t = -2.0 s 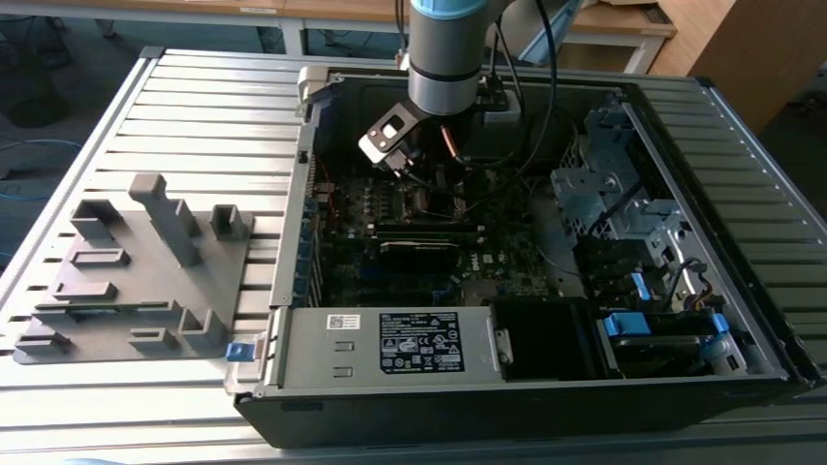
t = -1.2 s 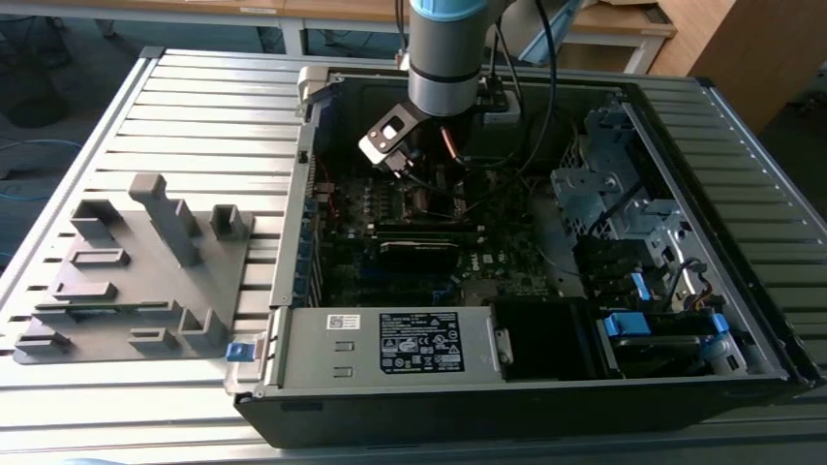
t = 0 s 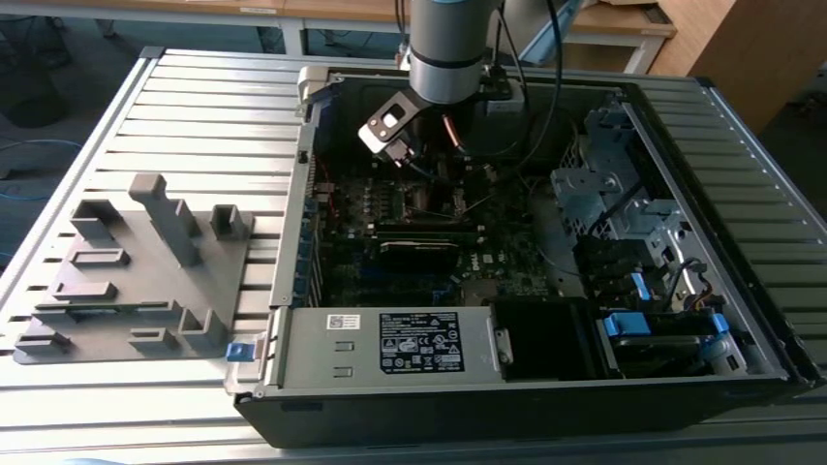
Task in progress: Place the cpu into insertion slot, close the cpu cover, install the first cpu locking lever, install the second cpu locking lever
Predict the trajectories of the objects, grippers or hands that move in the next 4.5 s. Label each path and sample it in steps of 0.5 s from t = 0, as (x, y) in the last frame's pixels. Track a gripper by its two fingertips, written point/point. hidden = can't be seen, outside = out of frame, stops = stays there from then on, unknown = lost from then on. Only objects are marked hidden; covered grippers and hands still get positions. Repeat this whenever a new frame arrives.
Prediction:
gripper: (439, 212)/(435, 185) (439, 211)/(435, 185) (439, 209)/(435, 188) (438, 204)/(436, 194) (437, 199)/(437, 198) (437, 197)/(437, 197) (438, 189)/(438, 189) stops

